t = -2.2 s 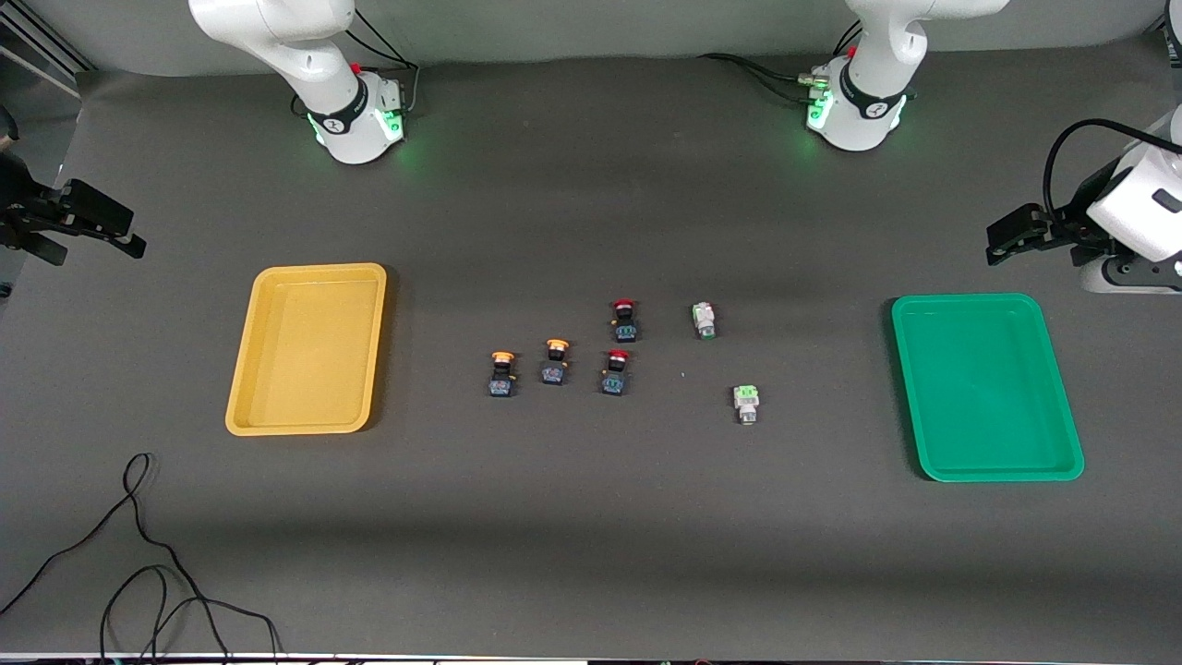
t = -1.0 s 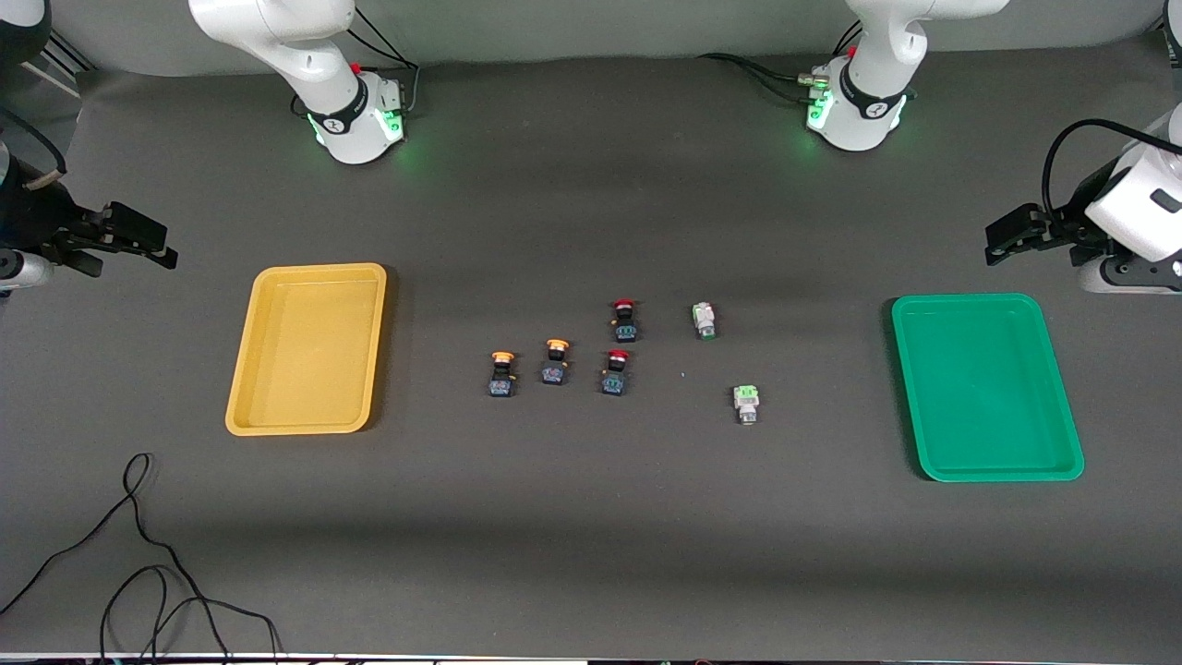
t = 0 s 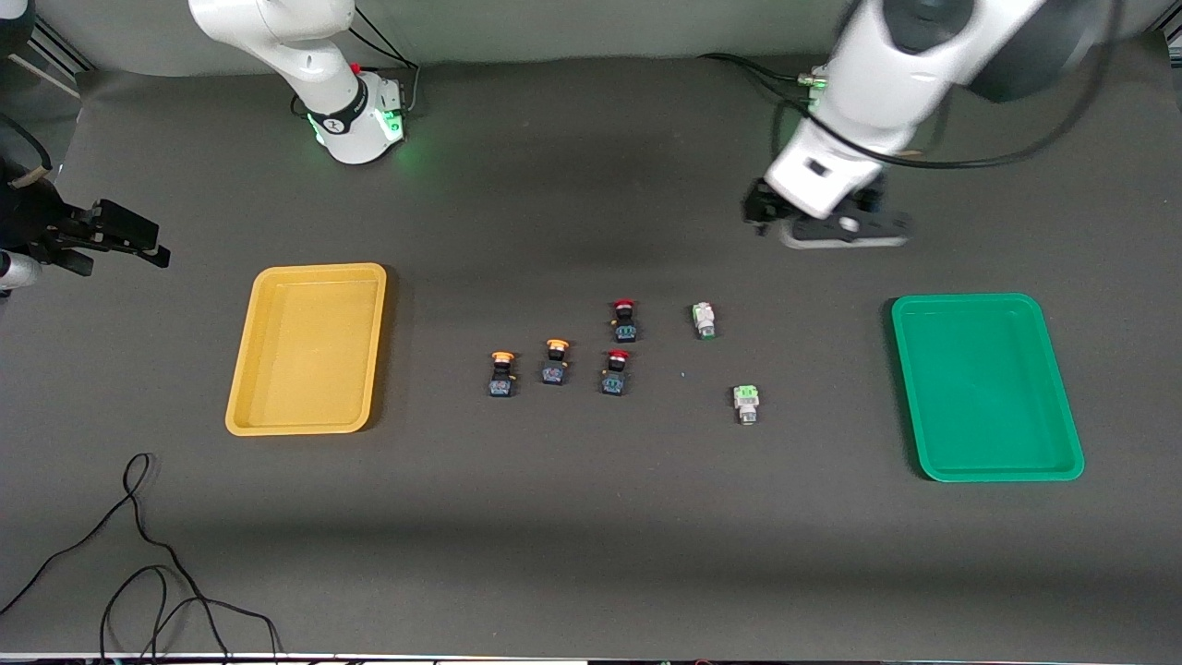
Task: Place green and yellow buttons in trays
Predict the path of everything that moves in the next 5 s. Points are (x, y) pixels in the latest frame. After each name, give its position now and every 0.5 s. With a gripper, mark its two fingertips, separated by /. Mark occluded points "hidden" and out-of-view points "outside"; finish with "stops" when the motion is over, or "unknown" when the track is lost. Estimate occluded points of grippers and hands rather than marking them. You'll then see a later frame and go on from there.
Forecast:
white button with green cap: (704, 320) (704, 320) (704, 320) hidden hidden (844, 327) (969, 351) (972, 380) (961, 378) (958, 377) hidden
black button with yellow cap: (502, 373) (502, 373) (502, 373) (502, 373) (502, 373) (502, 373) (502, 373) hidden (456, 350) (341, 334) (315, 350)
robot's left gripper: (766, 231)/(833, 228) (705, 256)/(763, 254) (685, 305)/(733, 301) (685, 315)/(727, 309) (693, 316)/(709, 313) (778, 312)/(798, 307) (989, 335)/(1010, 332) (950, 373)/(968, 372) (961, 376)/(1008, 375) (983, 386)/(1046, 383) (780, 376)/(839, 369)
robot's right gripper: (94, 269)/(165, 262) (114, 257)/(184, 248) (218, 261)/(287, 258) (348, 312)/(410, 314) (412, 362)/(467, 364) (457, 374)/(506, 376) (479, 380)/(525, 381) (498, 382)/(520, 383) (446, 358)/(471, 362) (325, 337)/(352, 340) (305, 358)/(330, 358)

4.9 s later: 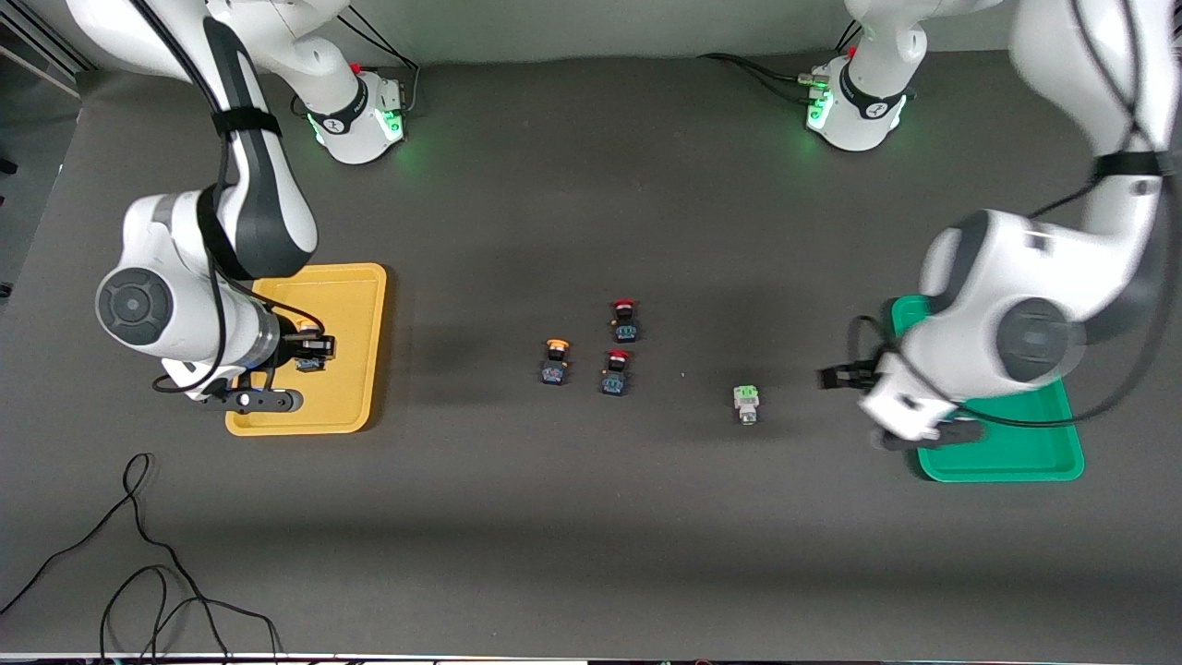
white button with green cap: (746, 403) hidden hidden hidden (778, 412) (980, 400) (1079, 393) (1028, 404) stops
black button with yellow cap: (308, 349) (330, 352) (336, 356) (339, 357) (340, 357) hidden (340, 357) (340, 357) (340, 357) (340, 357) hidden
black button with yellow cap: (554, 362) (554, 362) (554, 362) (554, 362) (554, 362) (554, 362) (554, 362) (554, 362) (558, 364) (543, 368) (402, 340)
robot's left gripper: (832, 381)/(892, 374) (721, 378)/(774, 375) (720, 390)/(768, 388) (731, 393)/(751, 391) (747, 406)/(768, 401) (979, 383)/(1003, 377) (1062, 377)/(1086, 375) (1024, 389)/(1057, 389) (1084, 376)/(1147, 374) (1143, 304)/outside (1042, 257)/(1128, 259)
robot's right gripper: (301, 353)/(327, 354) (321, 360)/(344, 360) (326, 360)/(348, 360) (309, 352)/(358, 351) (292, 335)/(347, 334) (372, 337)/(427, 345) (468, 358)/(519, 367) (522, 367)/(568, 376) (536, 370)/(568, 376) (526, 377)/(547, 381) (382, 353)/(407, 356)

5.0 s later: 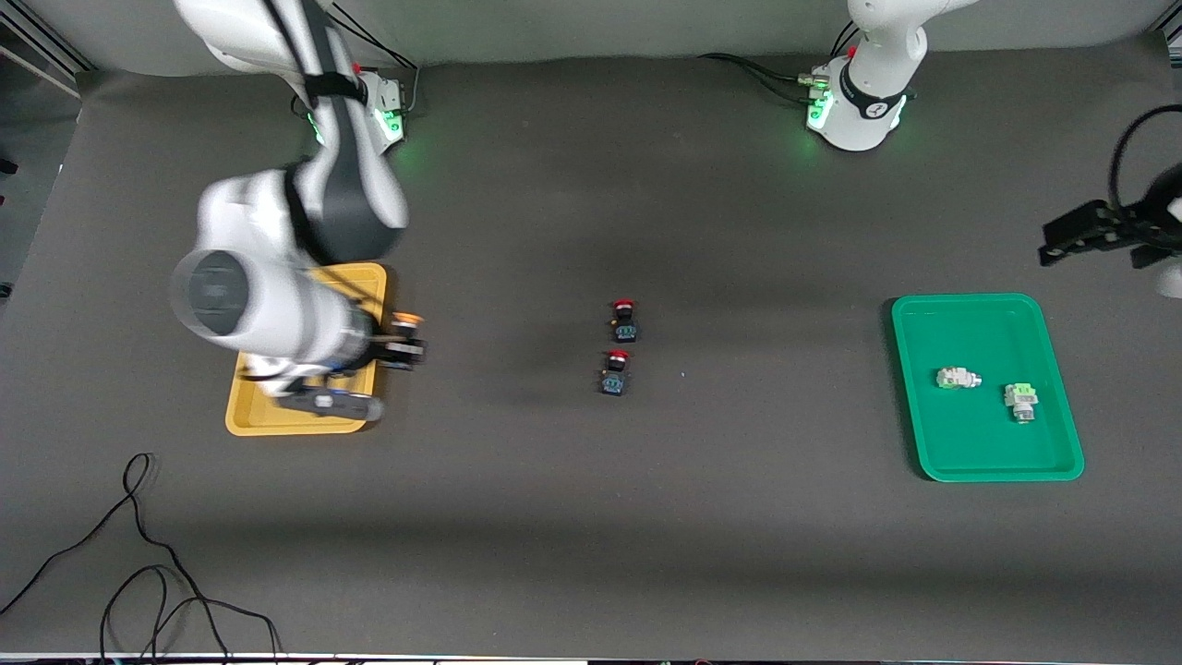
black button with yellow cap: (403, 340) (339, 349) (277, 358) (283, 360) stops
robot's left gripper: (1043, 257)/(1129, 259) (1010, 239)/(1093, 243) (1004, 239)/(1087, 244) (1003, 241)/(1085, 246) stops
robot's right gripper: (385, 353)/(410, 357) (270, 352)/(294, 350) (272, 371)/(294, 367) (289, 372)/(309, 368) (277, 373)/(299, 368) (243, 377)/(289, 366) (166, 339)/(215, 329) (76, 277)/(141, 272) (108, 279)/(175, 283) (132, 288)/(198, 293) (103, 299)/(172, 302)

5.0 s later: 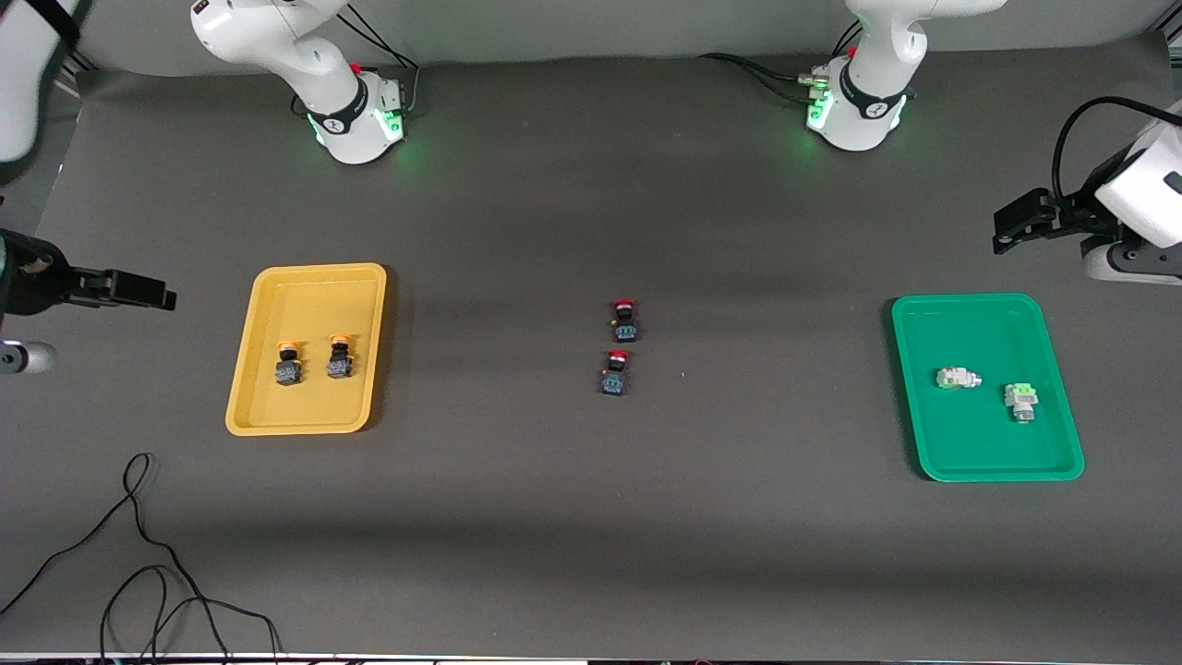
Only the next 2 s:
robot's right gripper: (104, 299)/(173, 302) (101, 282)/(175, 276) (133, 261)/(204, 255) (131, 264)/(203, 258) (128, 278)/(200, 272)

